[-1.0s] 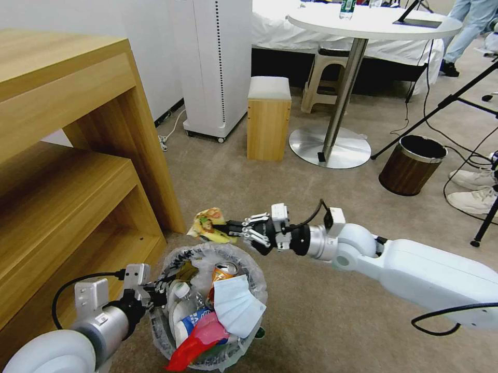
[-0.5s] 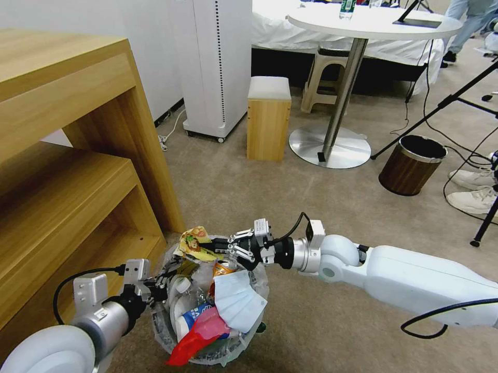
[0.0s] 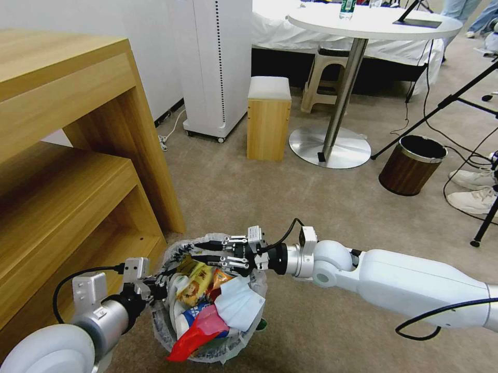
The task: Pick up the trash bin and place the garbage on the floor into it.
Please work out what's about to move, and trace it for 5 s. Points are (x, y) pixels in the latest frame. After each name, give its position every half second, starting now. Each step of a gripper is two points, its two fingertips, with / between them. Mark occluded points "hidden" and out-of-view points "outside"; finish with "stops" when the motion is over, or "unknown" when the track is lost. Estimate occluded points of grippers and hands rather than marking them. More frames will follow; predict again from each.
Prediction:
trash bin with plastic liner: (209, 298) (206, 298) (195, 298) (183, 298) (178, 304) (179, 301) stops
yellow snack wrapper: (195, 284) (191, 282) (181, 282) (170, 283) (163, 287) (165, 283) stops
robot's left gripper: (175, 272)/(175, 272) (170, 273)/(170, 273) (162, 273)/(162, 273) (150, 284)/(151, 284) (147, 294)/(147, 294) (145, 293)/(150, 292) (137, 279)/(159, 272) (124, 262)/(155, 254) (105, 239)/(140, 231) (100, 233)/(138, 226) (101, 236)/(139, 228)
robot's right gripper: (199, 247)/(197, 257) (217, 211)/(208, 242) (272, 178)/(259, 207) (292, 160)/(278, 186) (295, 153)/(282, 176) (297, 155)/(283, 179) (299, 159)/(286, 180) (307, 152)/(293, 171) (374, 123)/(347, 124) (407, 166)/(374, 161) (415, 192)/(380, 188)

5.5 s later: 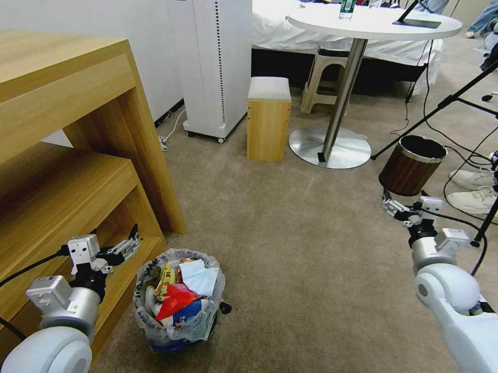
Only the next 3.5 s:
robot's left gripper: (97, 234)/(138, 228) (103, 228)/(147, 224) (111, 233)/(154, 229) (118, 237)/(157, 233) (122, 246)/(158, 240) (117, 248)/(153, 241) stops
robot's right gripper: (424, 192)/(386, 188) (434, 182)/(393, 178) (427, 192)/(387, 187) (423, 195)/(383, 190) (421, 199)/(382, 192) (411, 206)/(374, 199) (406, 210)/(369, 203) (405, 211)/(368, 205)

